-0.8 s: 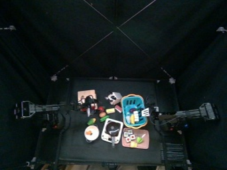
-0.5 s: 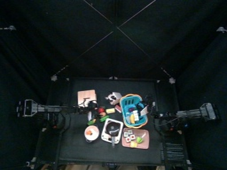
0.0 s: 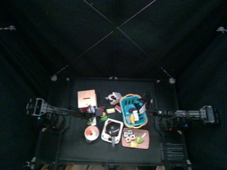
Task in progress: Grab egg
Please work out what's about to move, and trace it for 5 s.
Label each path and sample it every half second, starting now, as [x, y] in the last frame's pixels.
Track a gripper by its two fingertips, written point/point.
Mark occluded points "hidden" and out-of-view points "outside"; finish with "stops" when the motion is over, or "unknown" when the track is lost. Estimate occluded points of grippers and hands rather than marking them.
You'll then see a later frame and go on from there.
robot's left gripper: [102, 115]/[102, 123] [103, 113]/[104, 121] [104, 111]/[105, 119] [104, 112]/[105, 119] [104, 112]/[105, 119] [103, 111]/[104, 119] [103, 111]/[105, 118] [102, 111]/[106, 118] stops

